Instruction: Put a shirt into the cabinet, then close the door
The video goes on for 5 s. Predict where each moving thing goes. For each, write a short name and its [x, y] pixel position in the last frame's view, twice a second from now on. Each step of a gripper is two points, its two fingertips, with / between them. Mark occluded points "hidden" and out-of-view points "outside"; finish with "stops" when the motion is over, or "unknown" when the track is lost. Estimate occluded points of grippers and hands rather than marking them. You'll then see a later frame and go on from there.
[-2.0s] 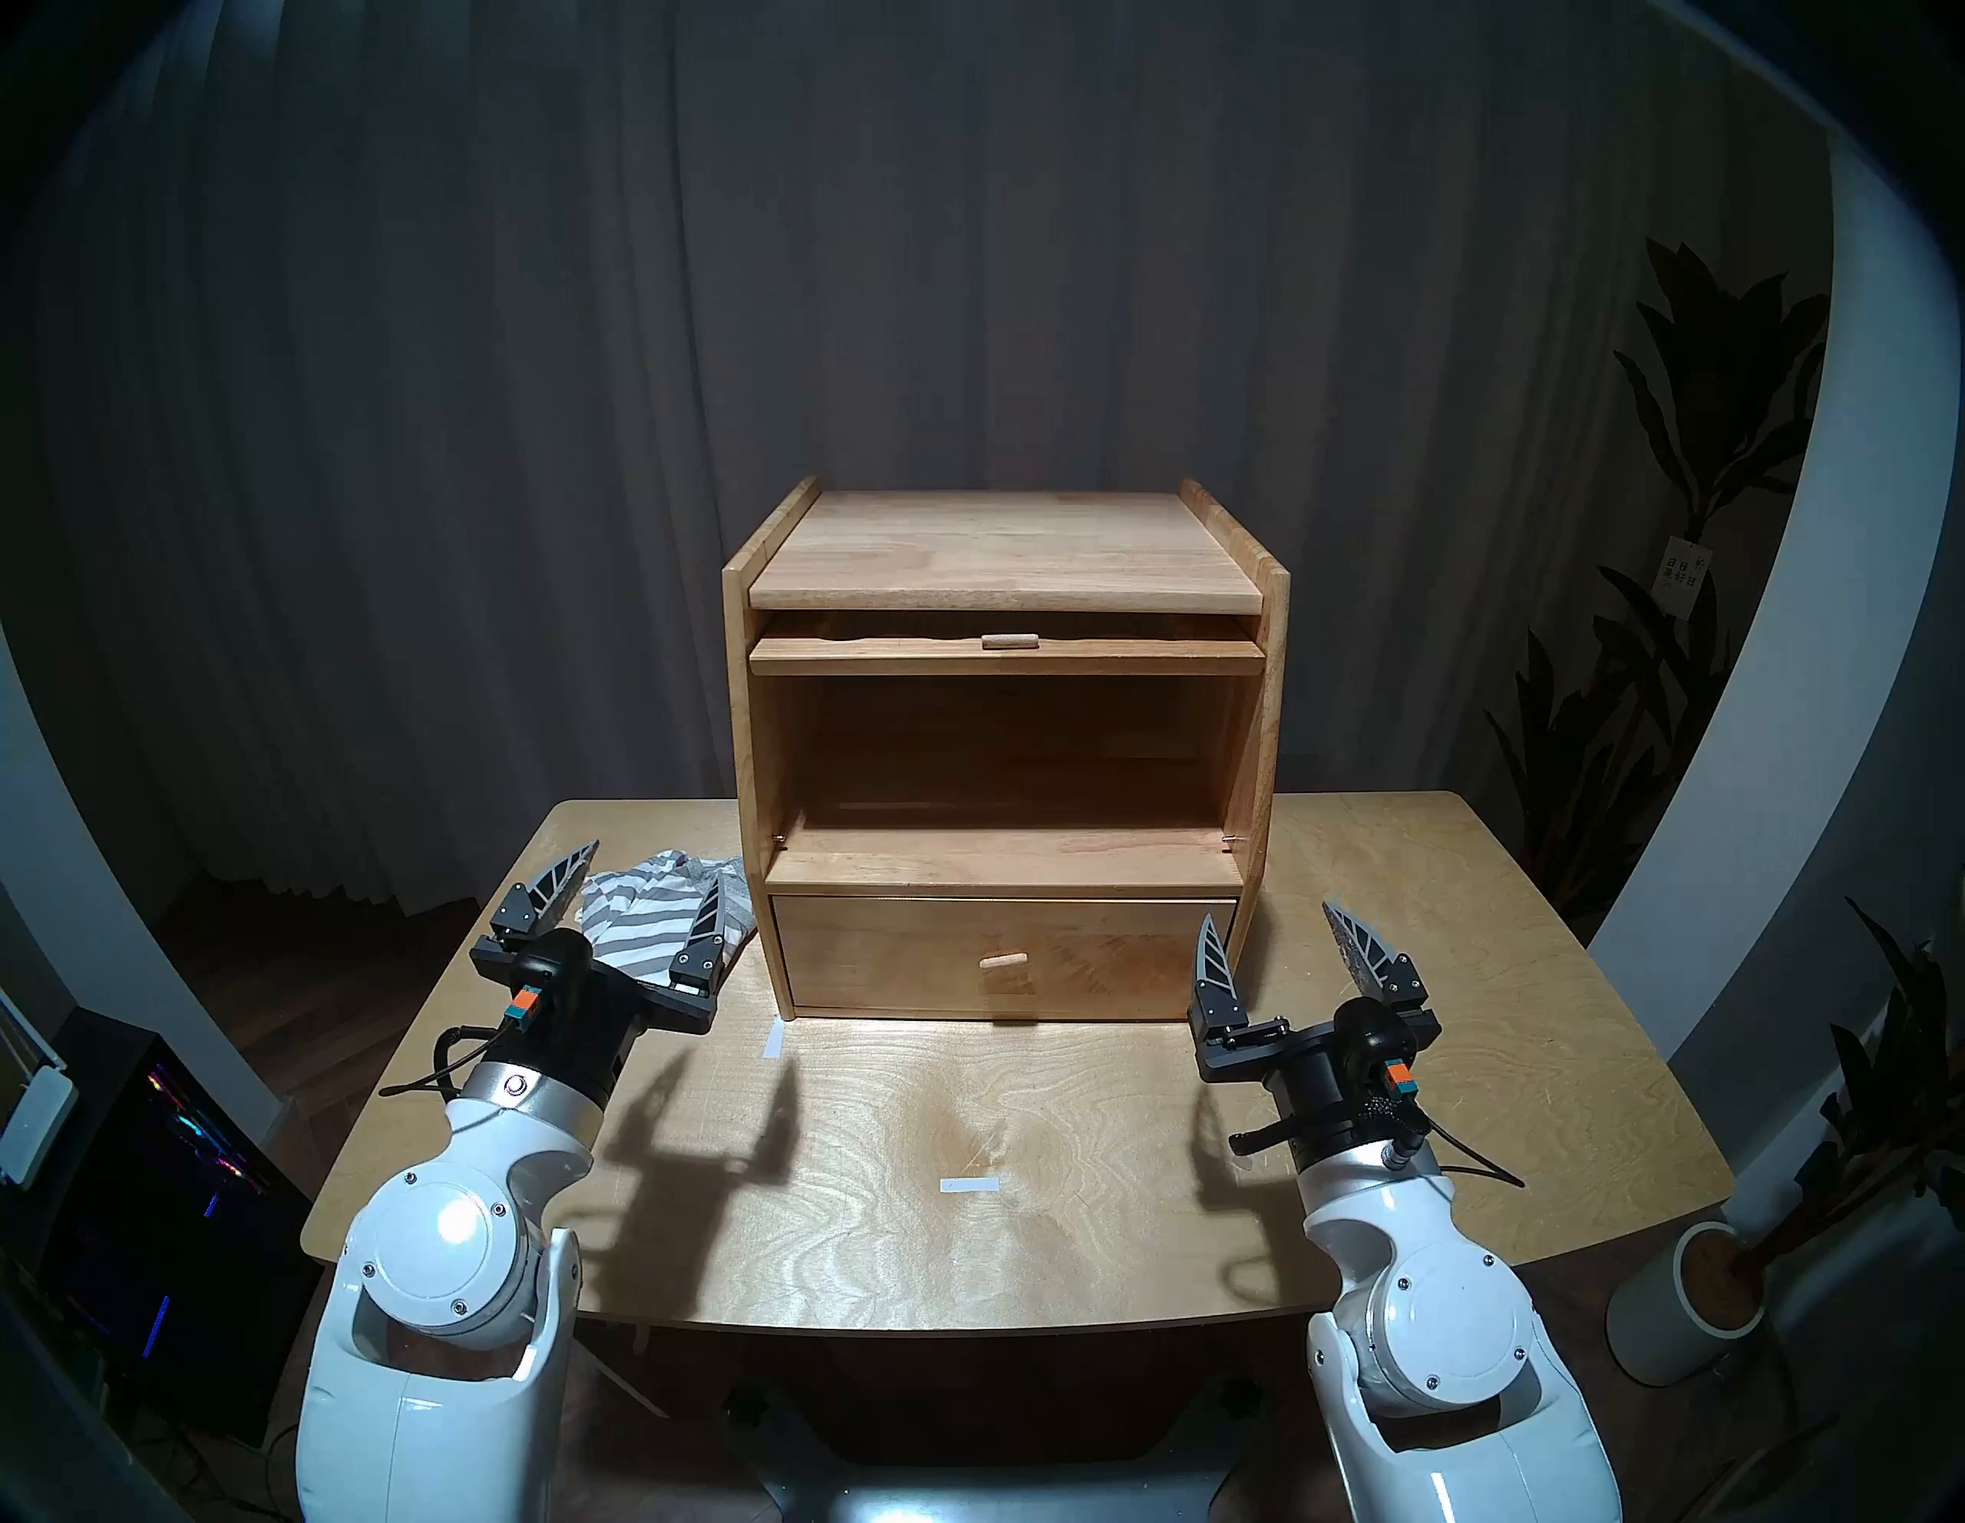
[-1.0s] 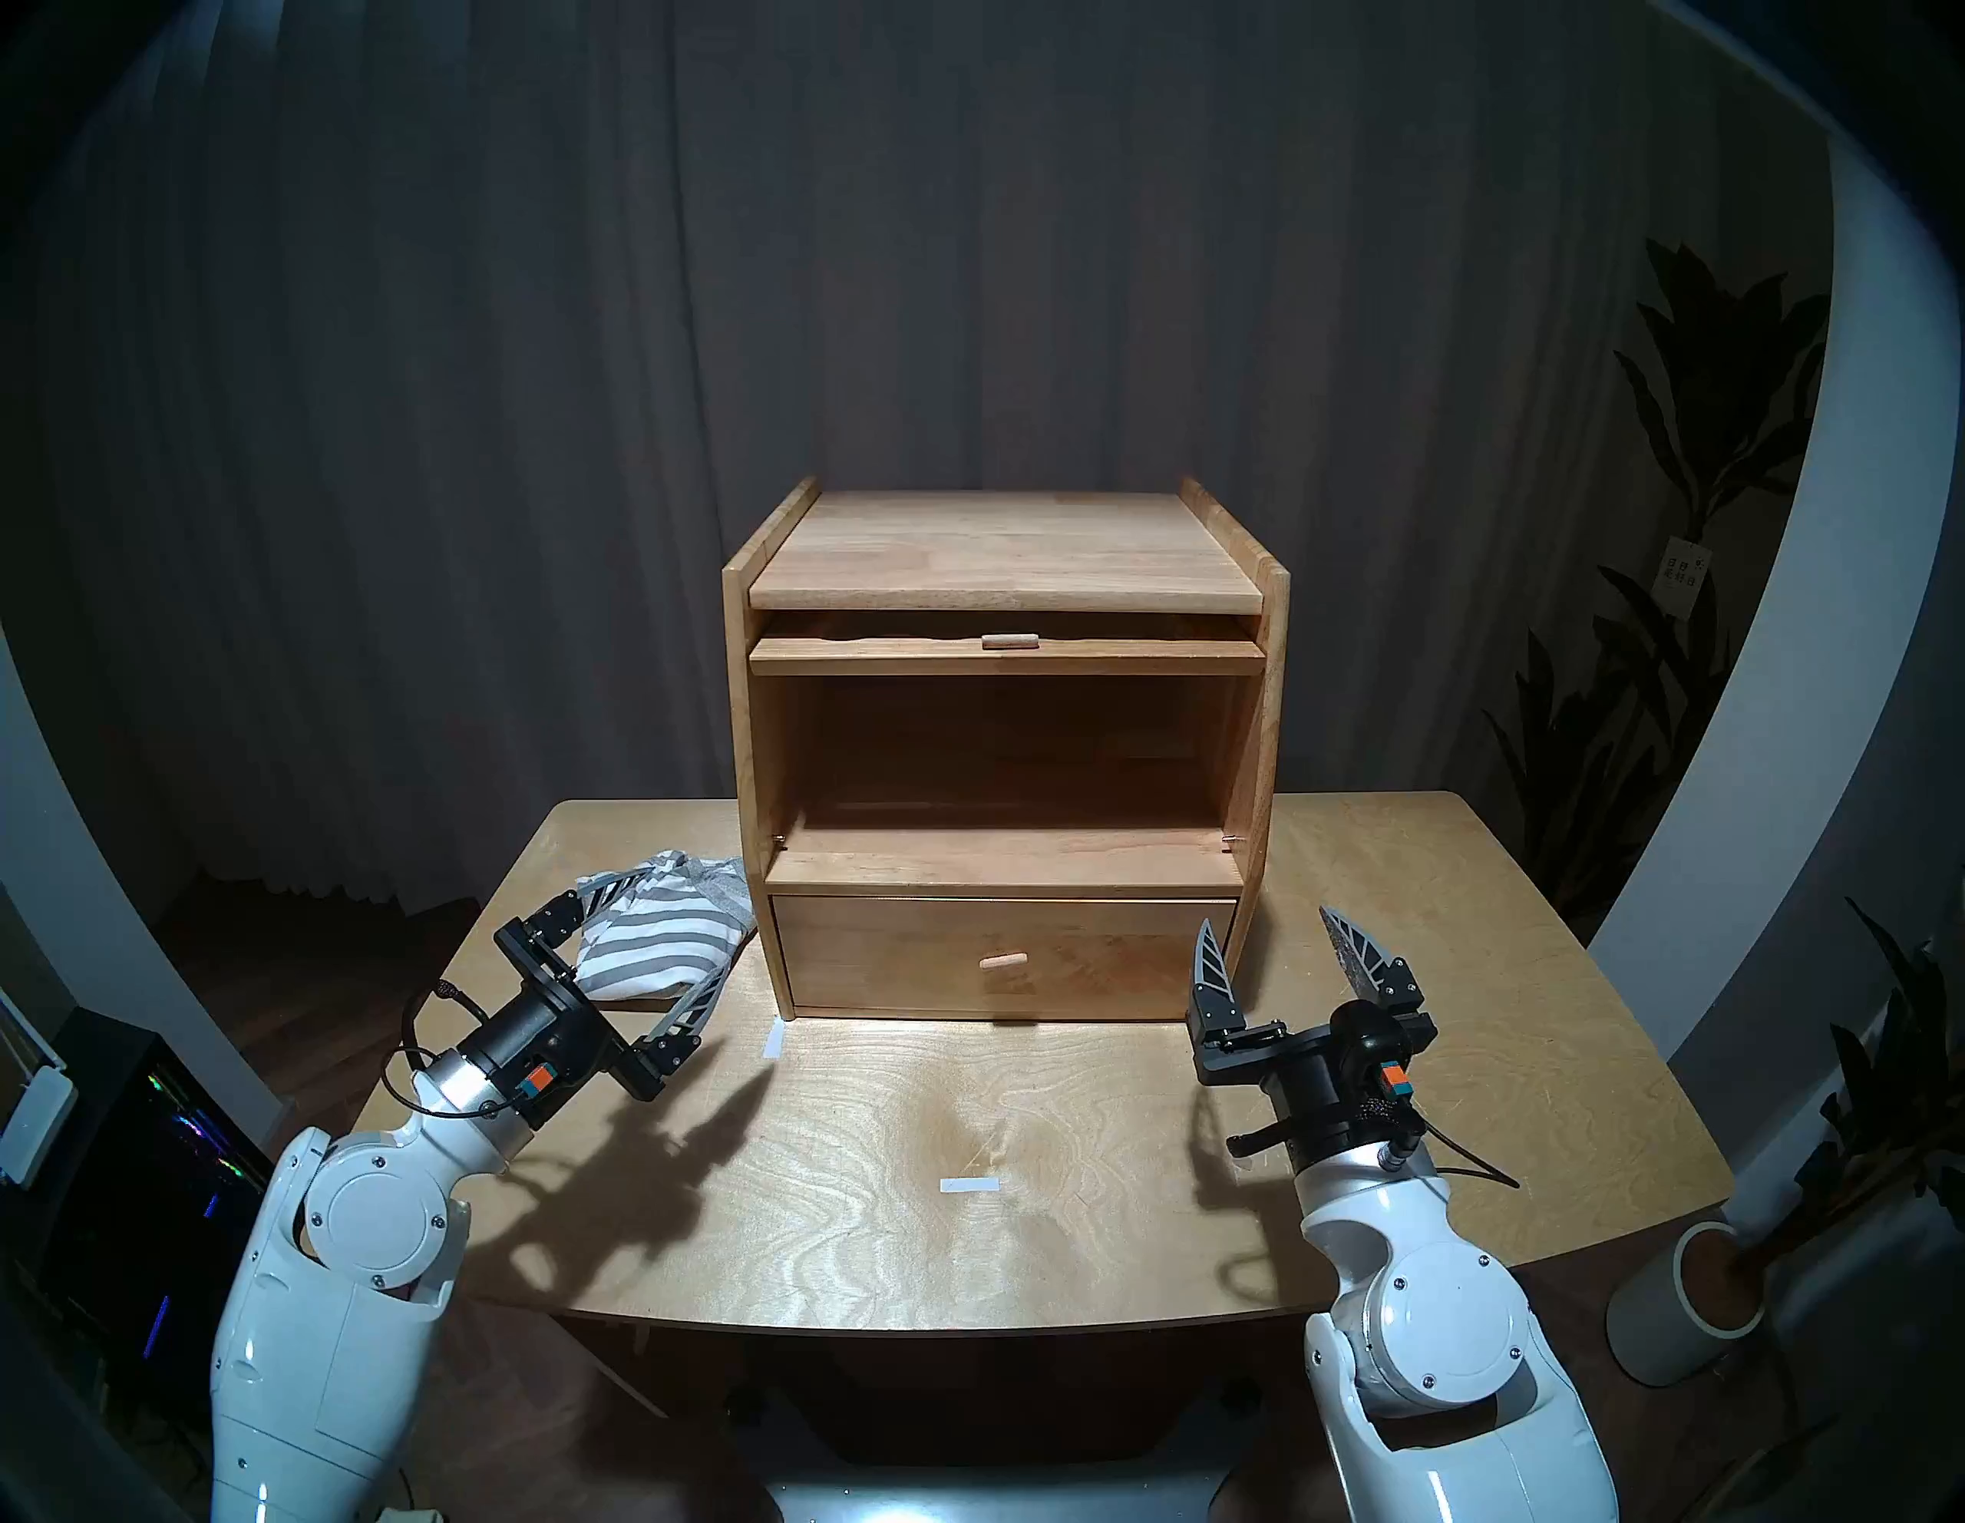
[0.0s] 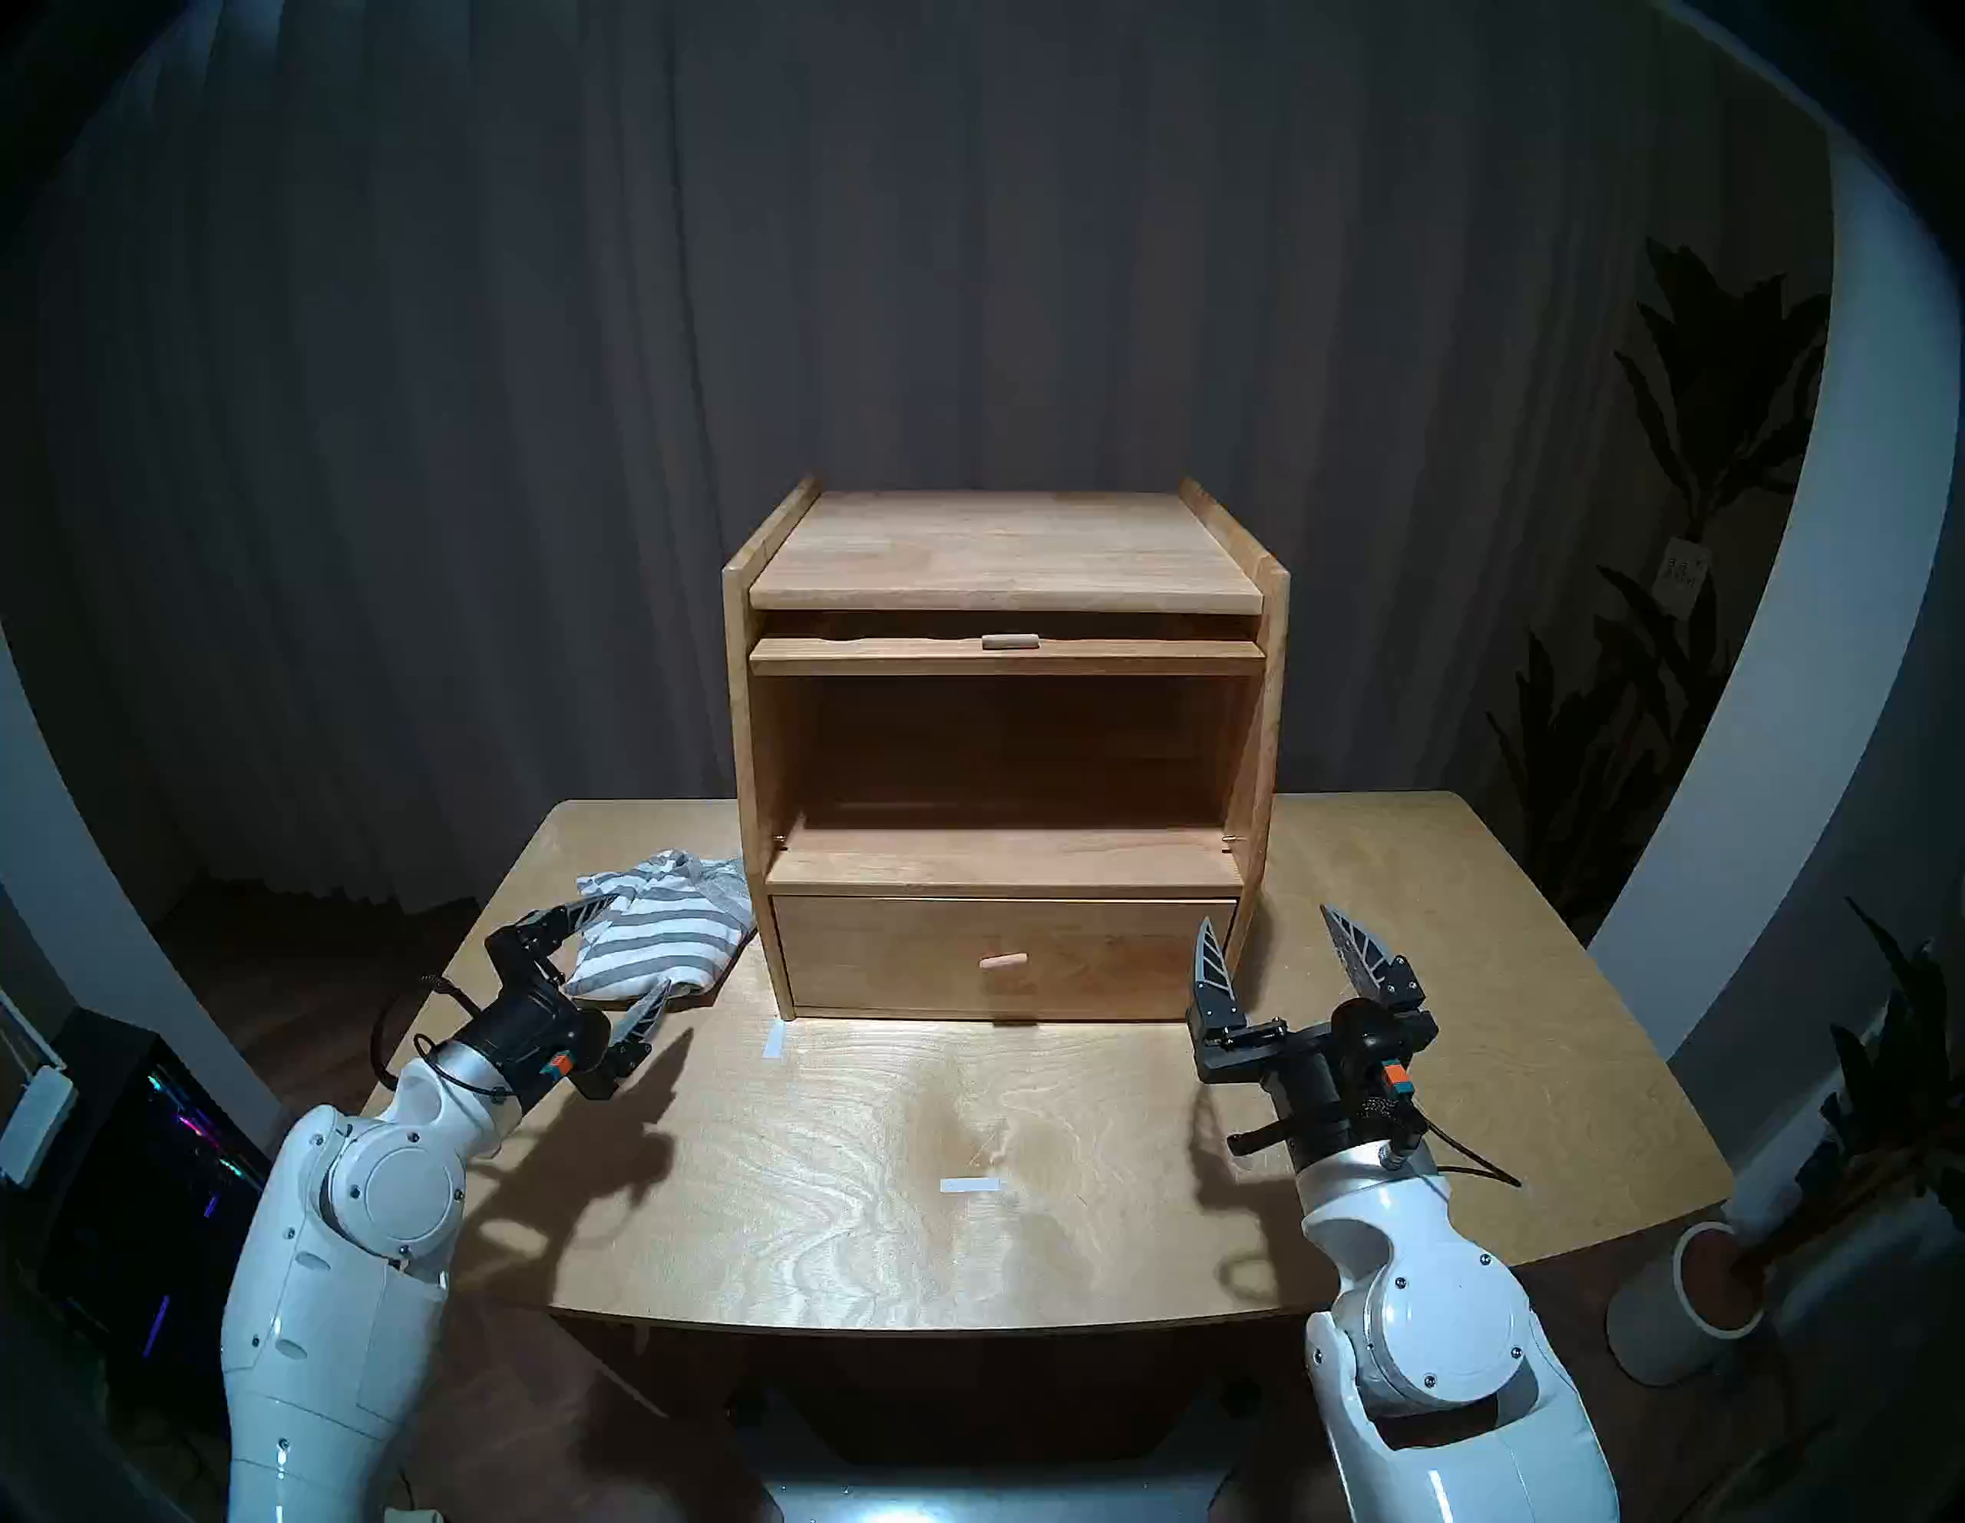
grey and white striped shirt: [660, 924] [660, 924] [660, 924] [661, 924] [663, 924] [663, 911] [661, 858] [659, 806] [651, 760] [623, 740] [547, 712]
robot's left gripper: [618, 901]/[663, 977] [560, 928]/[592, 1007] [594, 934]/[595, 1016] [612, 943]/[607, 1021] [625, 917]/[621, 990] [652, 935]/[651, 995] [656, 930]/[657, 933] [615, 860]/[618, 862] [587, 794]/[591, 796] [544, 782]/[548, 784] [478, 747]/[481, 749]

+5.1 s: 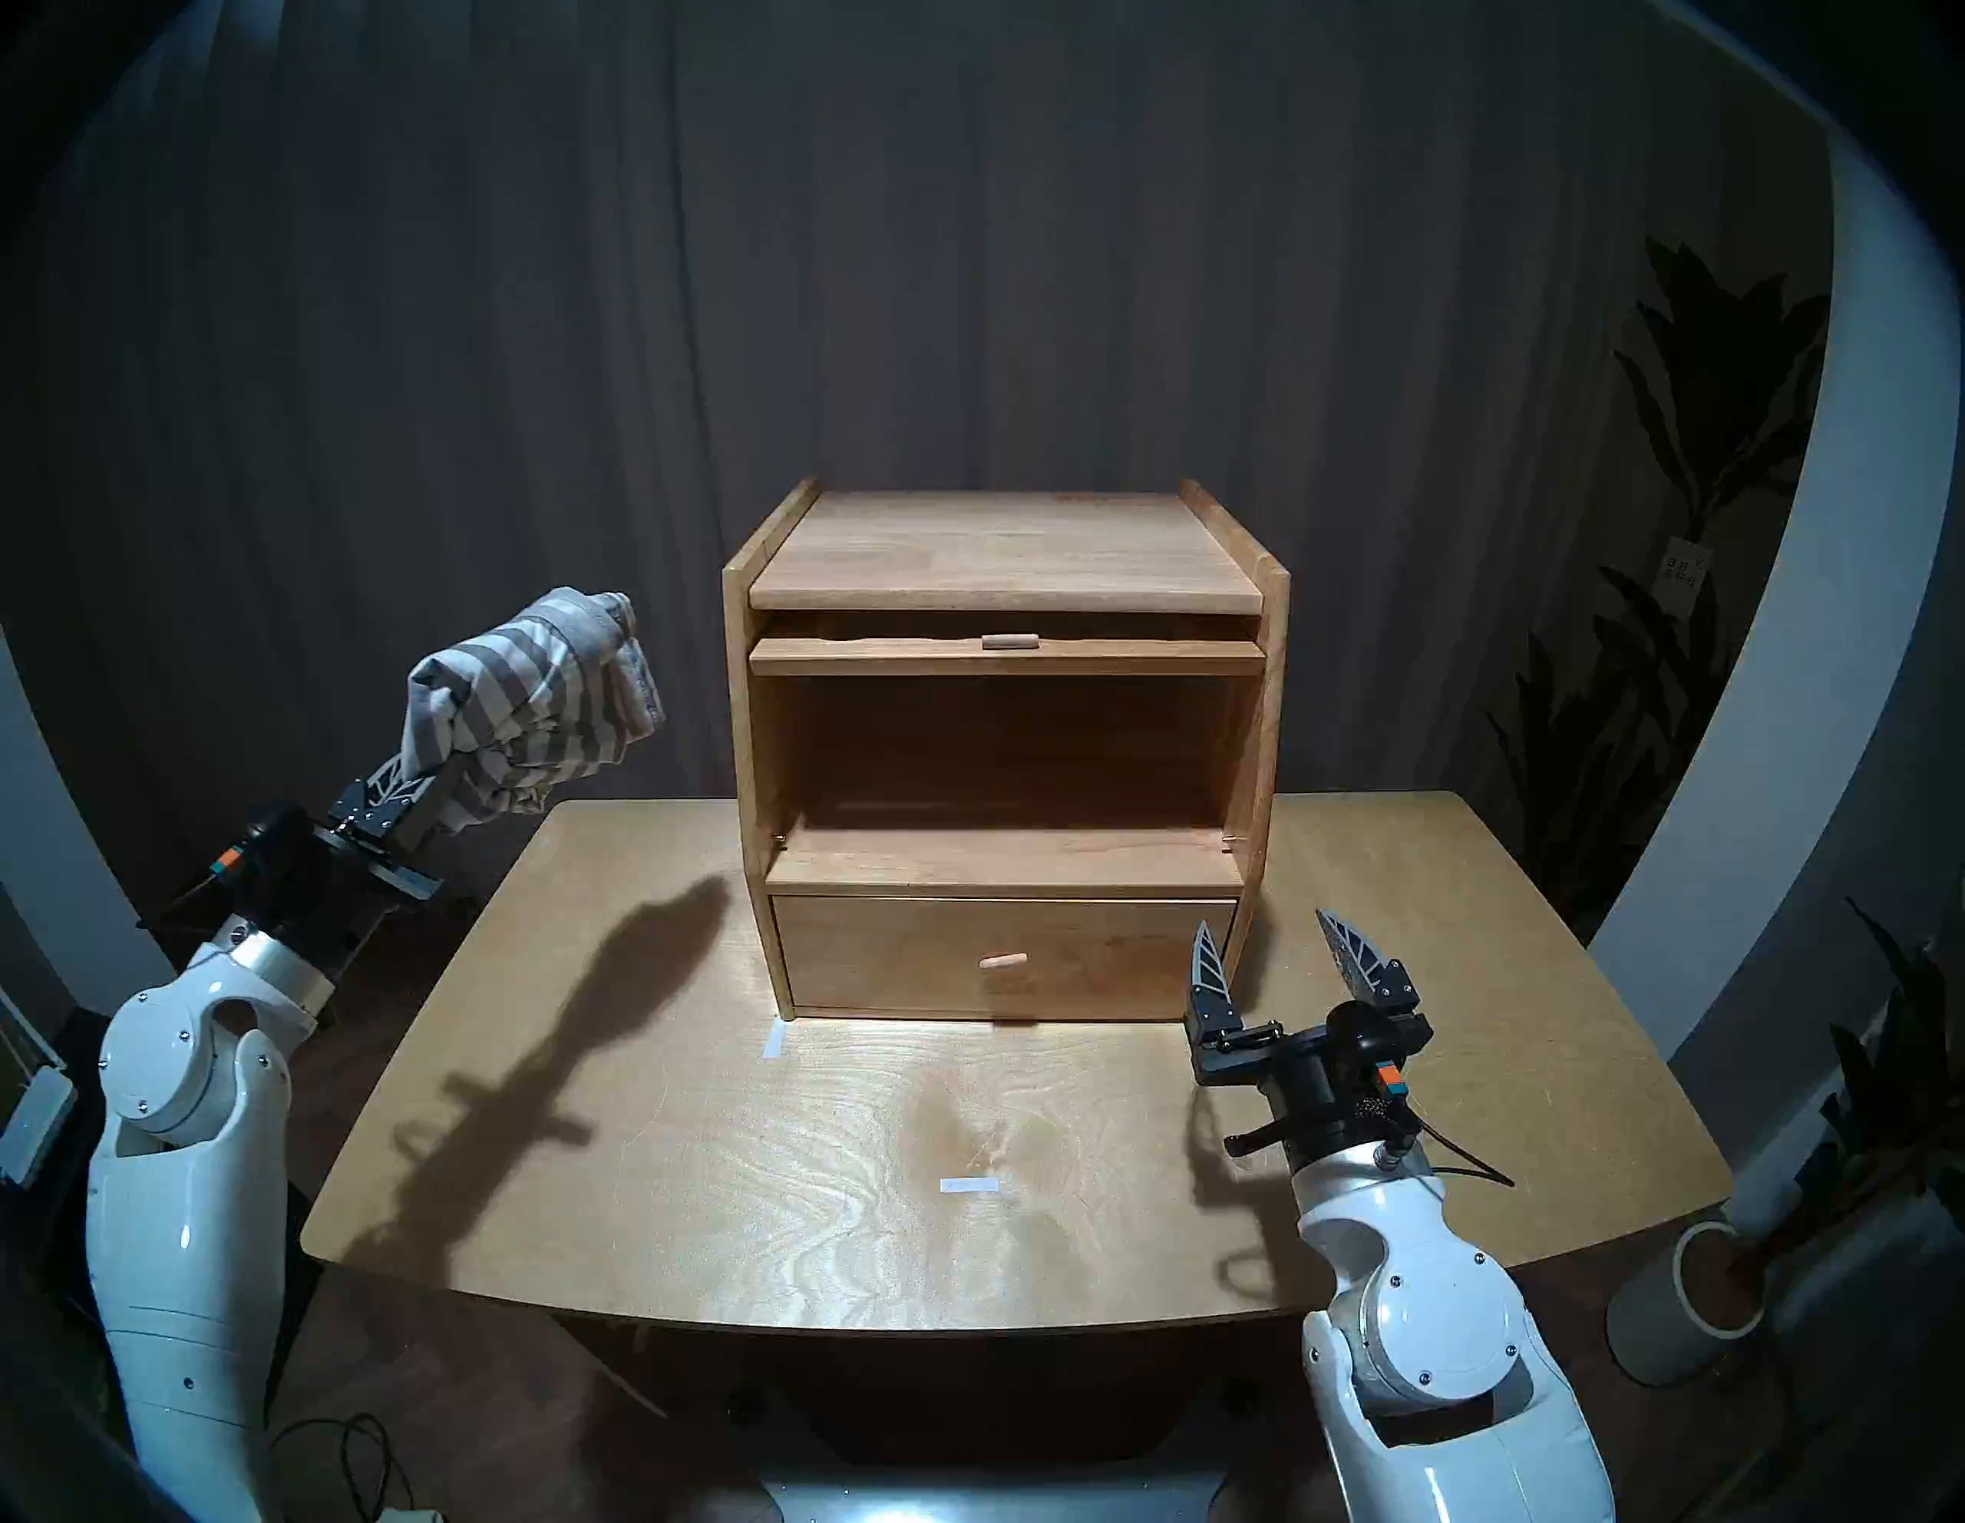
grey and white striped shirt: [531, 706] [482, 780] [546, 789] [669, 811] [806, 799] [892, 776] [939, 778] [940, 763] [918, 741] [896, 728] [903, 722]
robot's left gripper: [453, 743]/[457, 744] [403, 811]/[405, 811] [463, 802]/[463, 803] [595, 820]/[595, 822] [776, 838]/[778, 840] [857, 772]/[860, 774] [924, 814]/[927, 815] [957, 780]/[960, 780] [928, 758]/[931, 758] [928, 728]/[931, 728] [943, 729]/[946, 730]

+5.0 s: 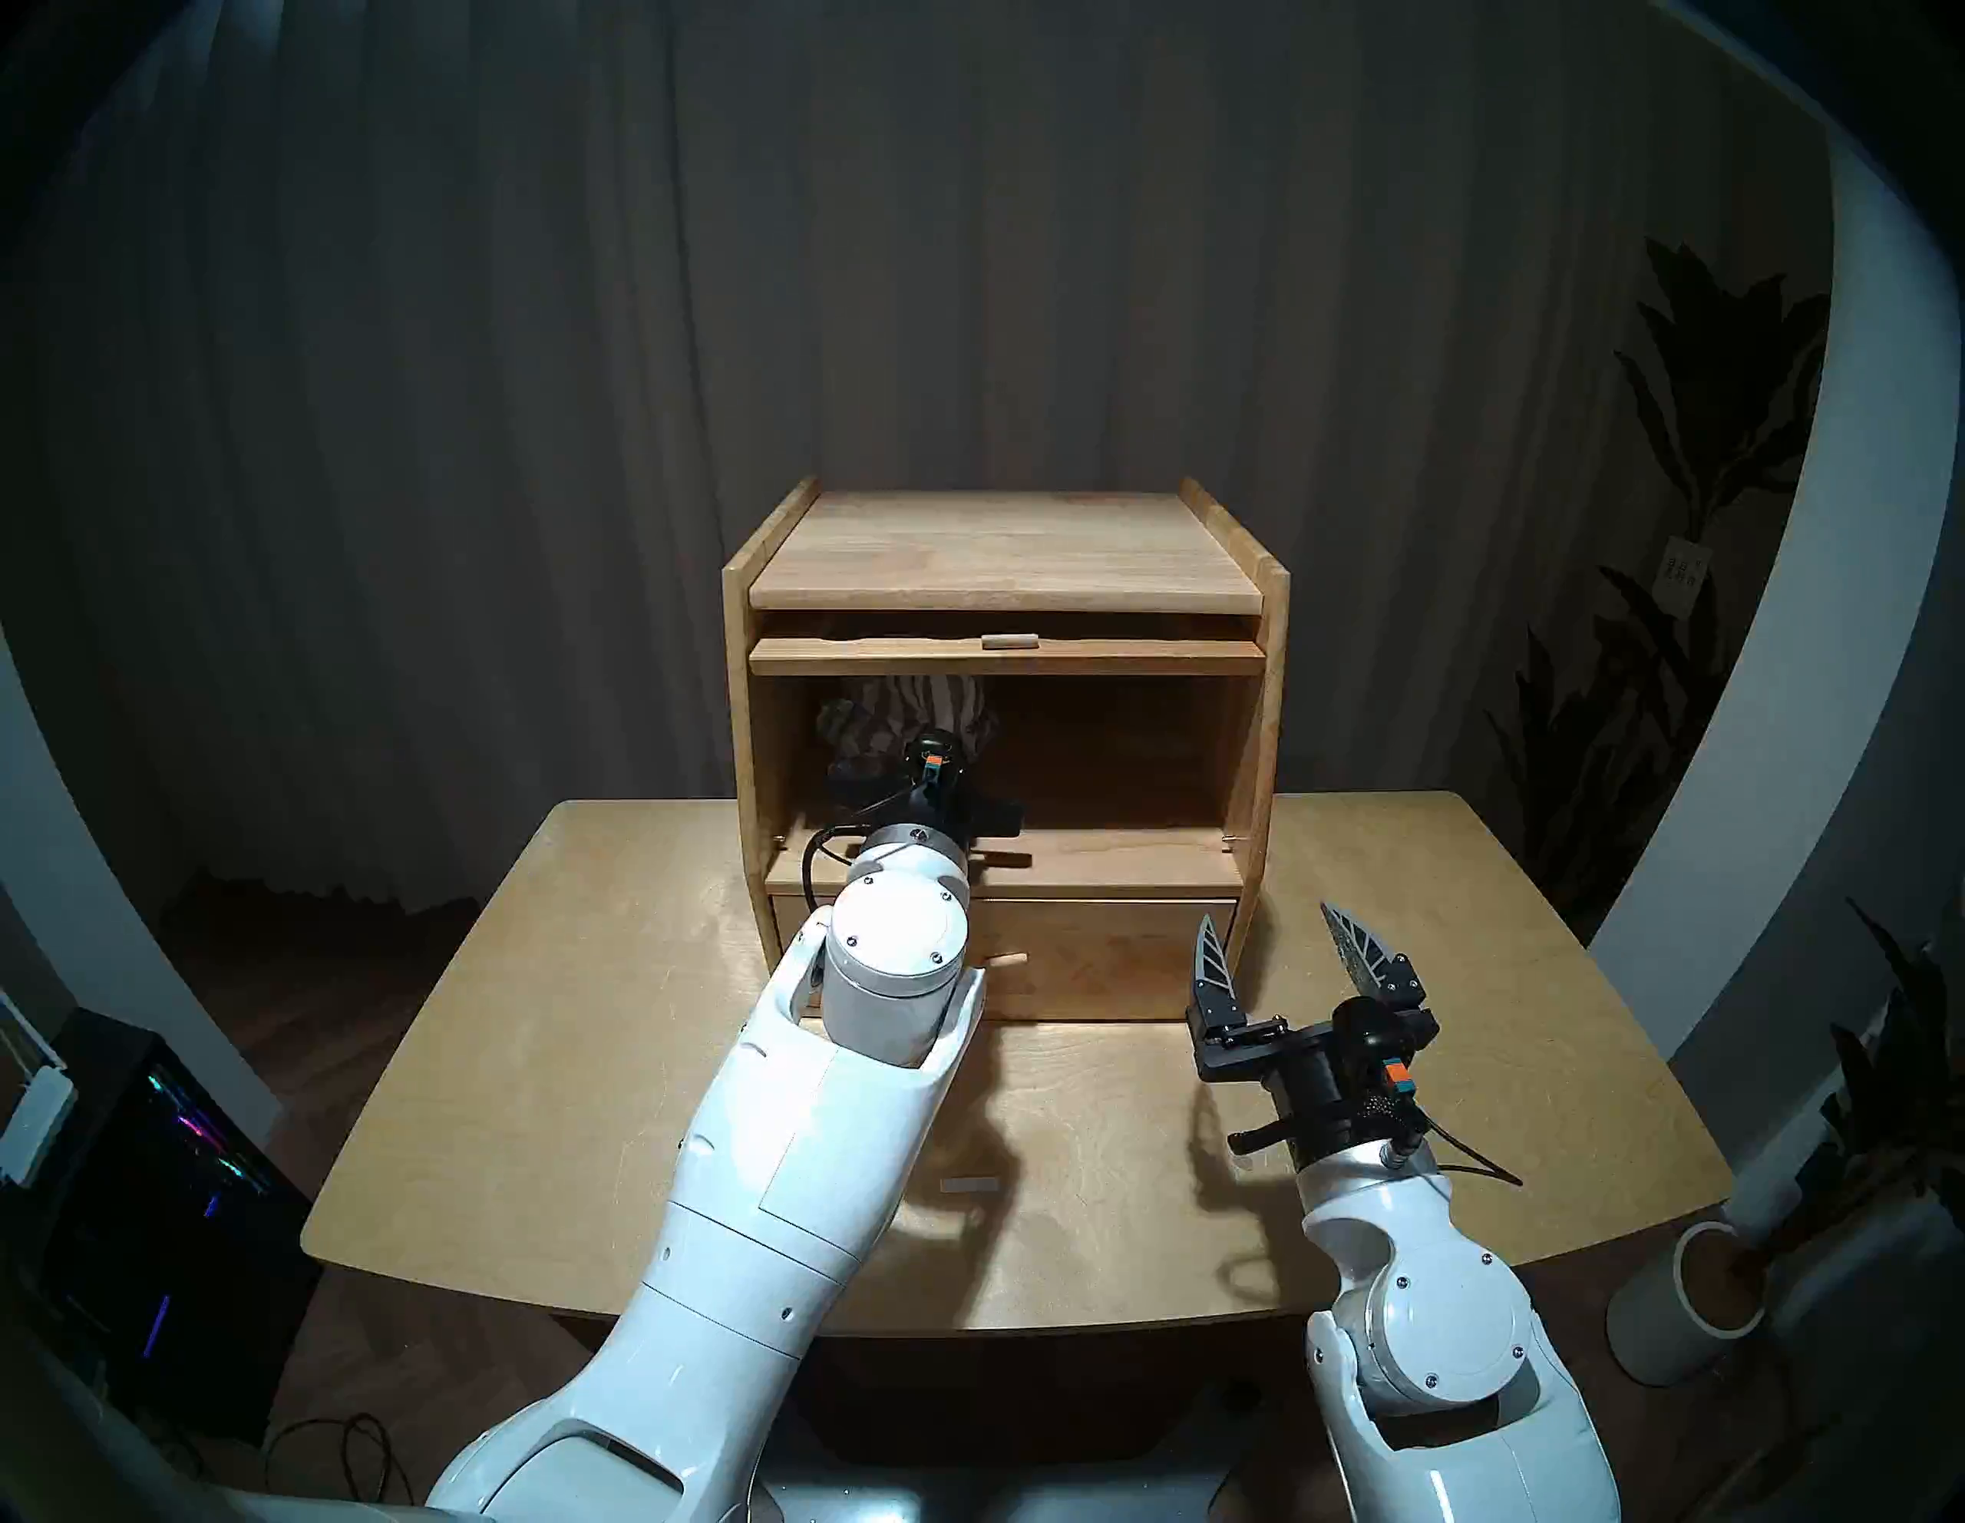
robot's left gripper: [943, 729]/[946, 730] [934, 714]/[937, 714] [930, 710]/[932, 711] [893, 677]/[982, 701] [819, 705]/[909, 731] [792, 668]/[885, 696] [722, 660]/[820, 697] [548, 649]/[656, 694] [535, 713]/[635, 736] [514, 710]/[608, 720] [465, 729]/[553, 728]
robot's right gripper: [1315, 905]/[1207, 918] [1315, 906]/[1207, 918] [1315, 906]/[1207, 919] [1315, 907]/[1207, 919] [1313, 910]/[1206, 922] [1310, 914]/[1204, 927] [1309, 914]/[1203, 927] [1323, 889]/[1216, 908] [1329, 750]/[1228, 817] [1234, 709]/[1155, 799] [1158, 671]/[1093, 773]

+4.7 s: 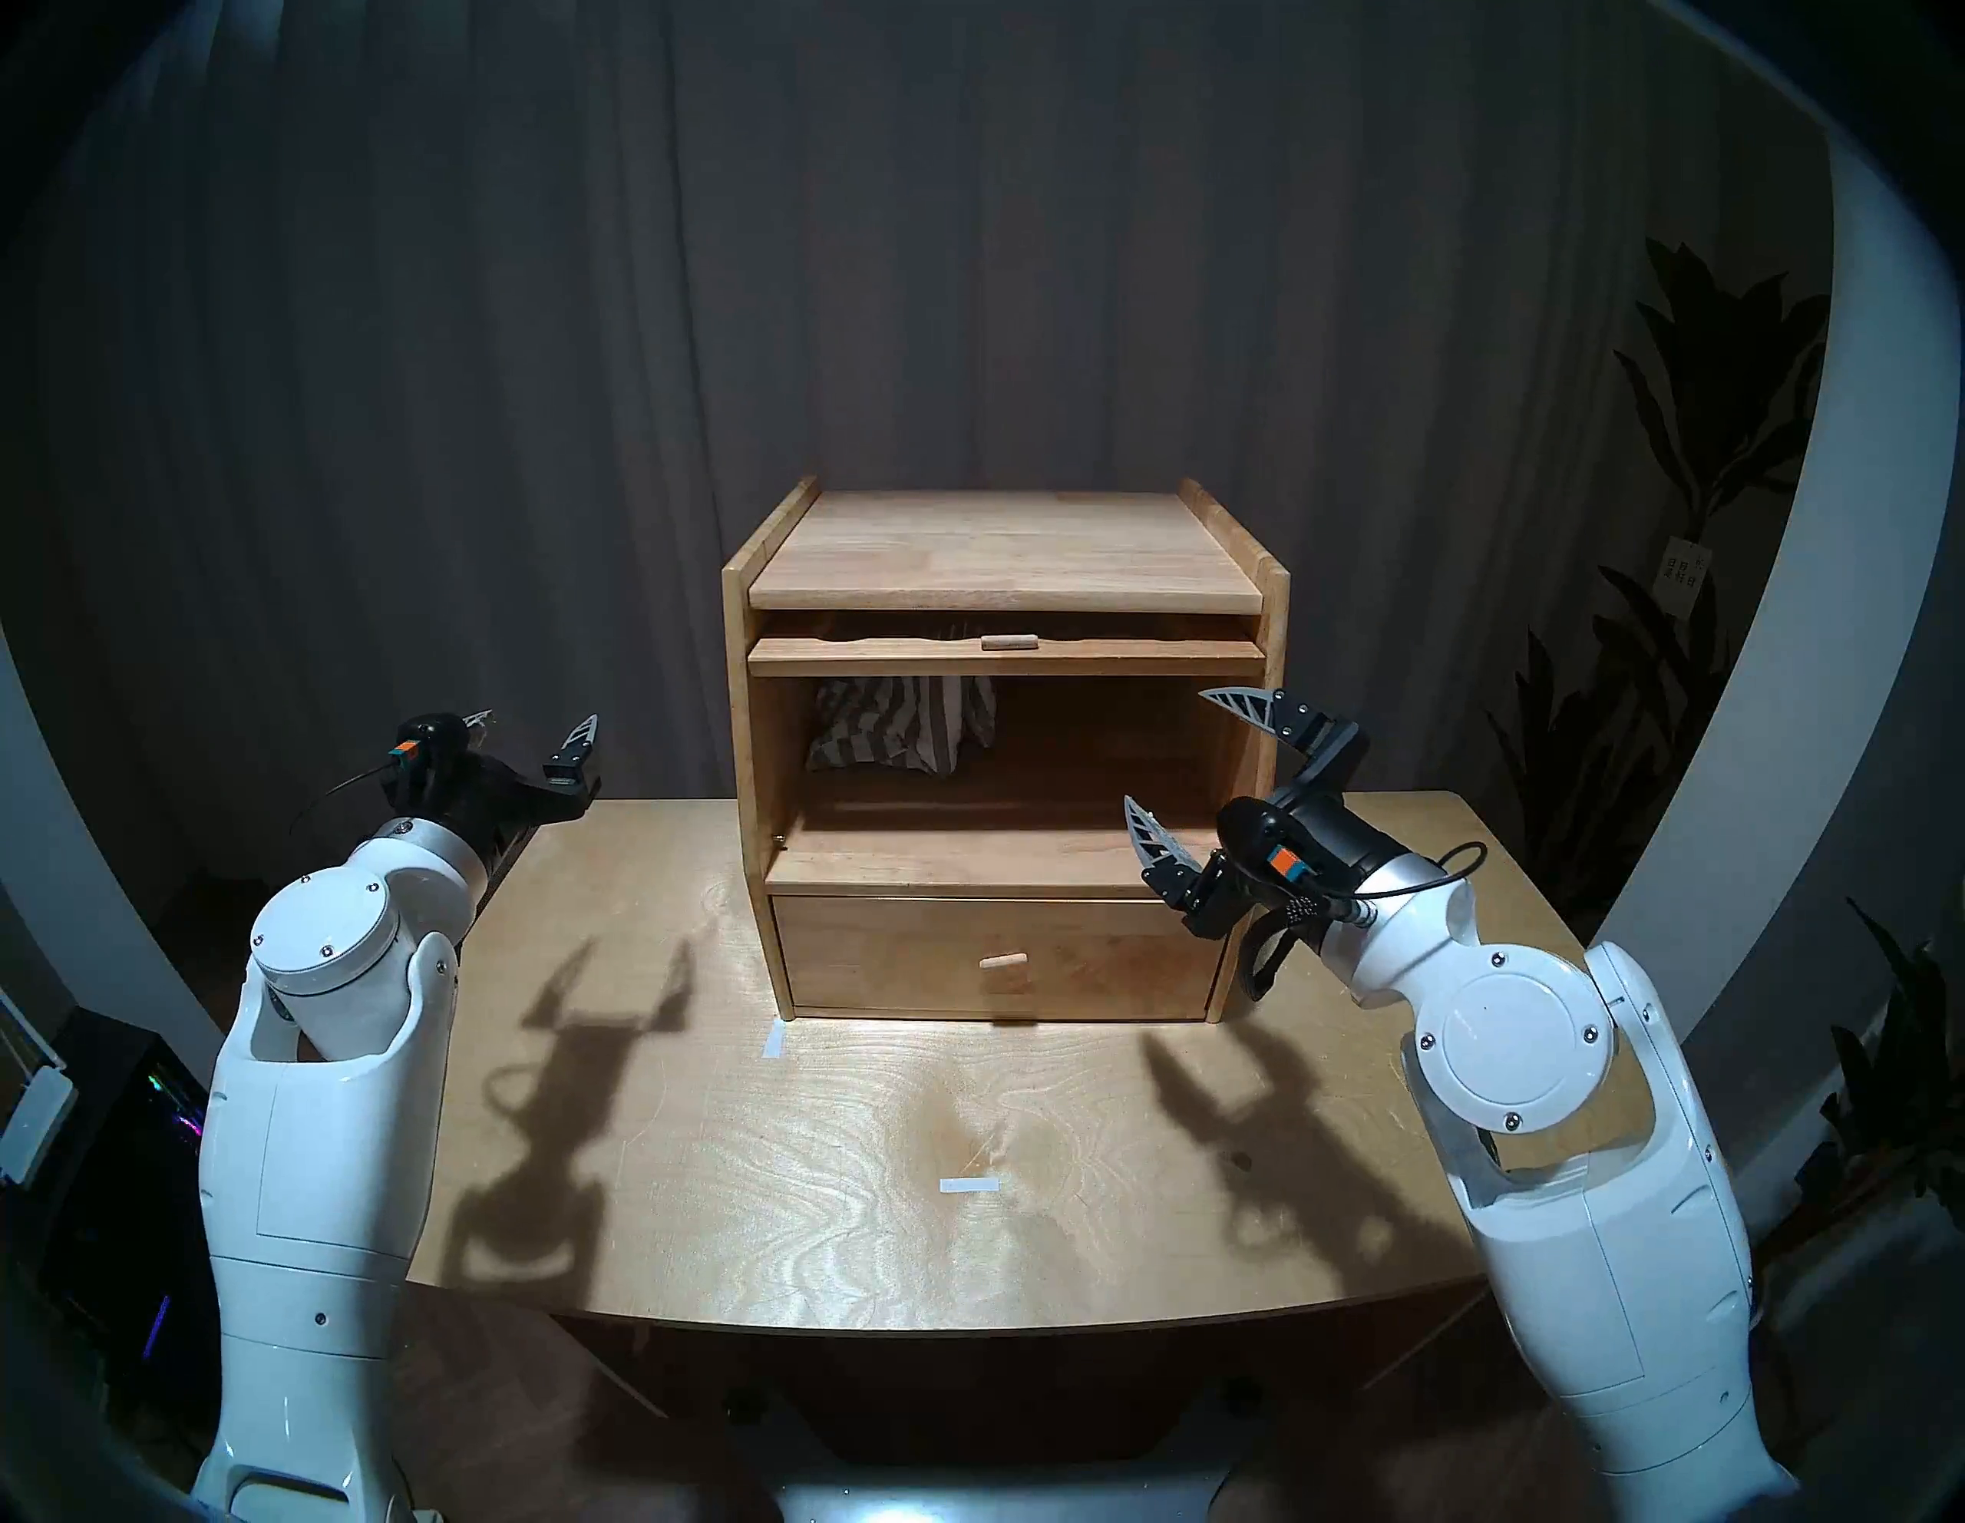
robot's left gripper: [494, 715]/[586, 720] [452, 737]/[538, 732] [465, 739]/[545, 730] [502, 735]/[577, 725] [520, 727]/[590, 715] [506, 725]/[573, 709] [497, 722]/[562, 703] [493, 712]/[557, 691] stops
robot's right gripper: [1201, 699]/[1131, 796] [1130, 637]/[1061, 740] [1061, 634]/[990, 737] [1168, 531]/[1066, 635] [1360, 634]/[1245, 711] [1384, 659]/[1280, 743] [1350, 624]/[1266, 718] [1272, 632]/[1219, 729] [1161, 651]/[1133, 750] [1131, 640]/[1118, 740] [1114, 604]/[1112, 692]

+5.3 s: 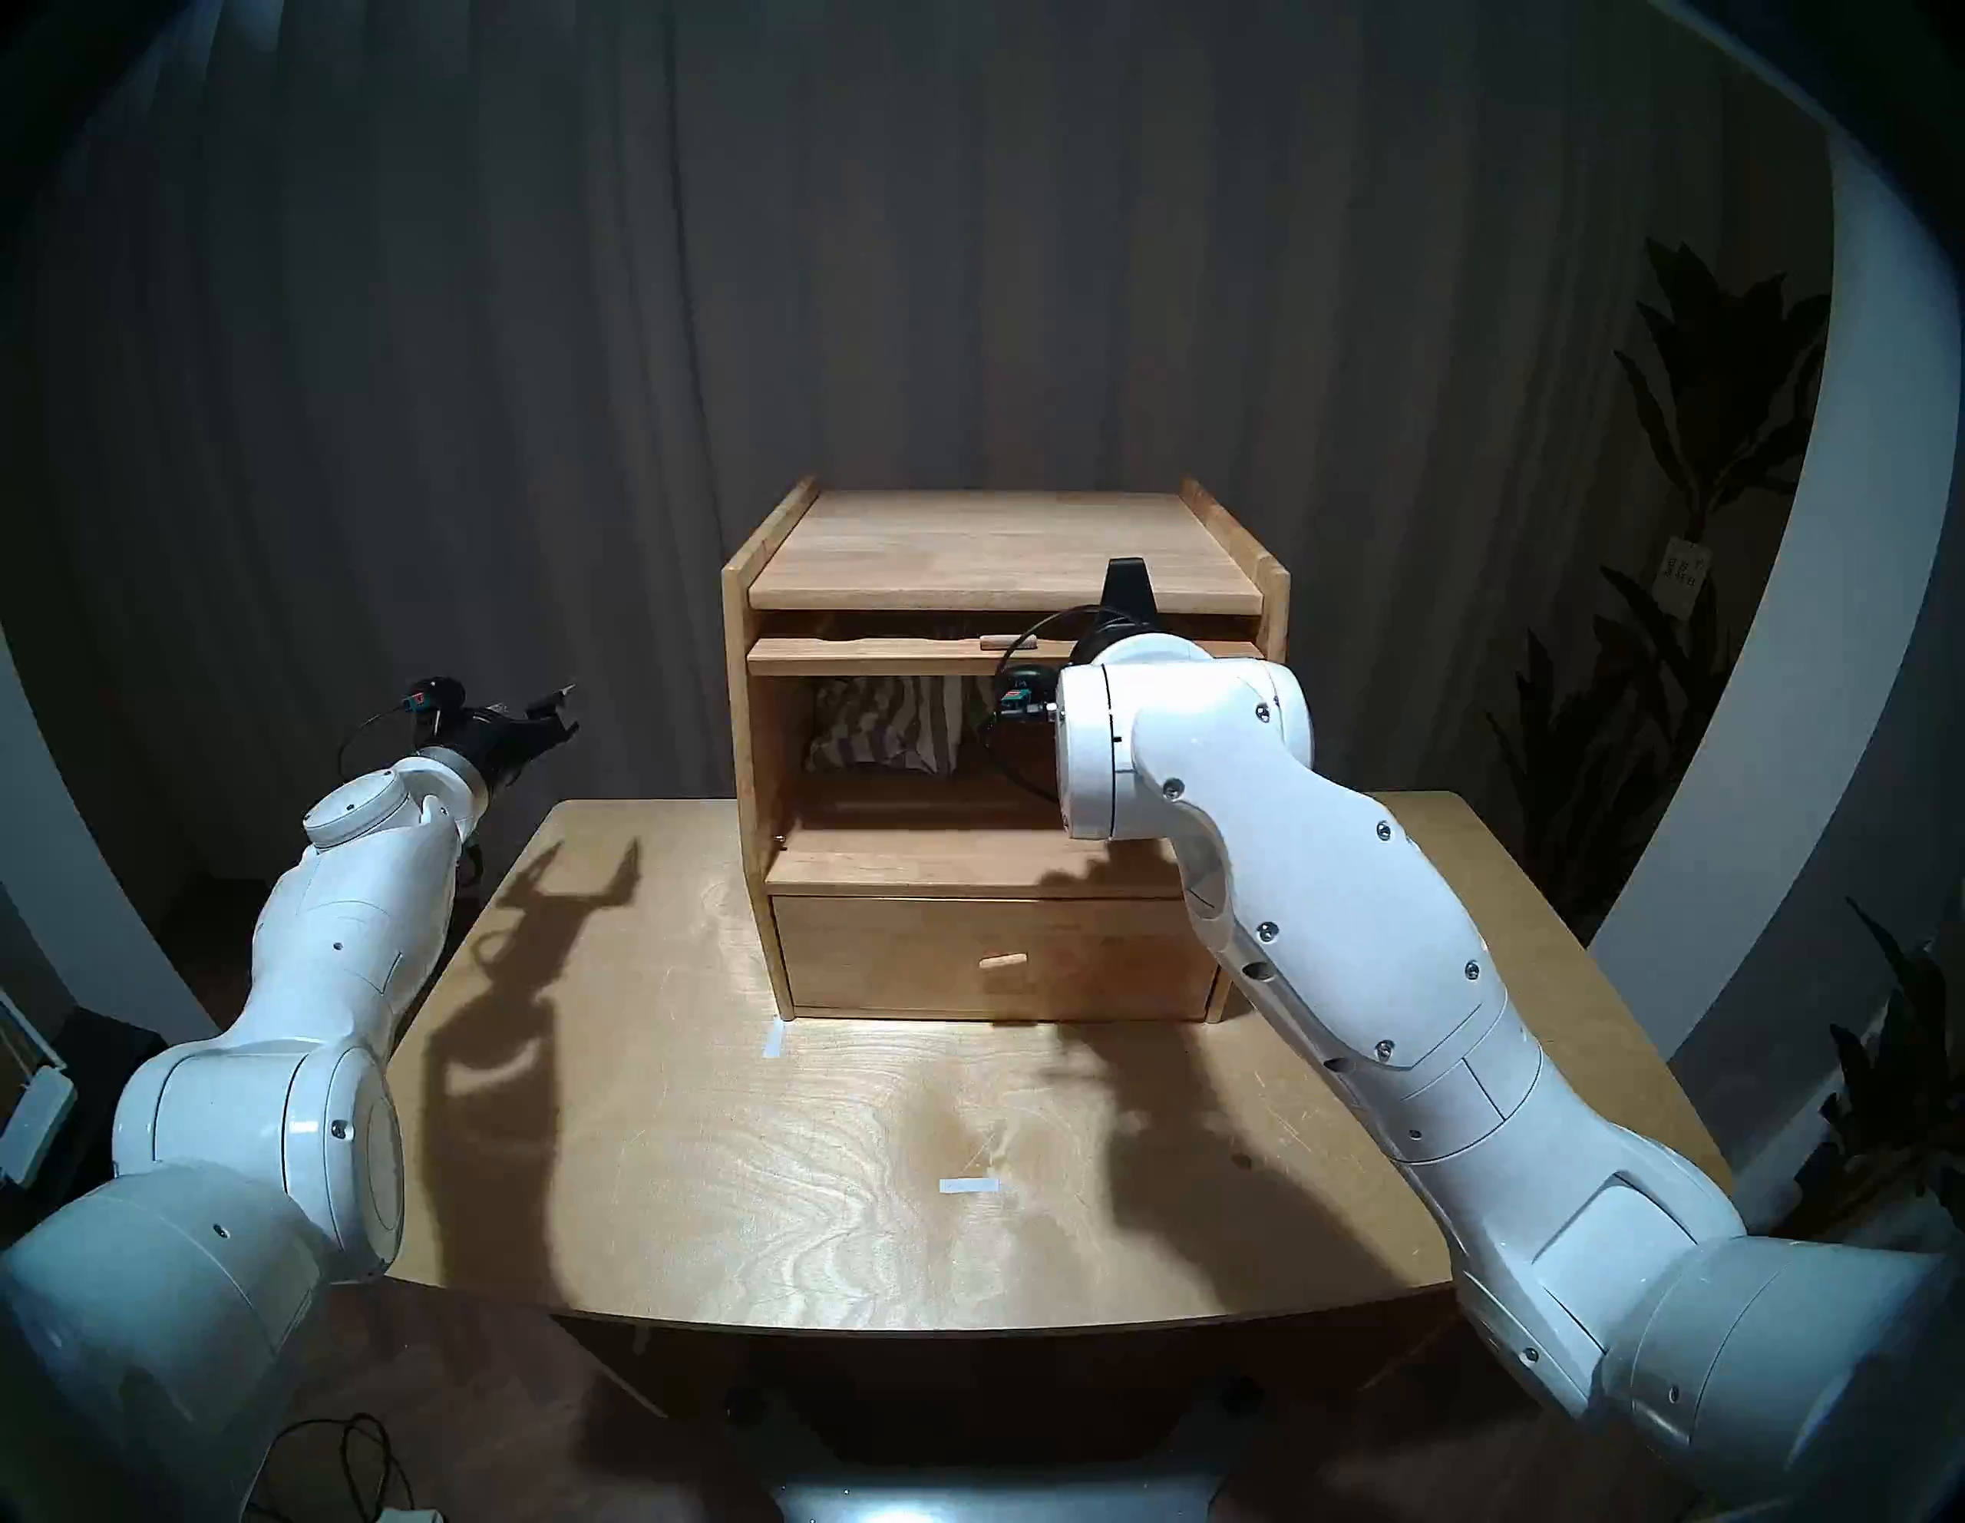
robot's right gripper: [1115, 645]/[1115, 658] [1108, 646]/[1108, 659] [1083, 666]/[1081, 678] [1131, 742]/[1131, 745] [1147, 731]/[1115, 834] [1224, 646]/[1187, 752] [1221, 652]/[1211, 756] [1174, 648]/[1182, 749] [1158, 651]/[1158, 671] [1170, 662]/[1169, 676] [1294, 688]/[1293, 699]

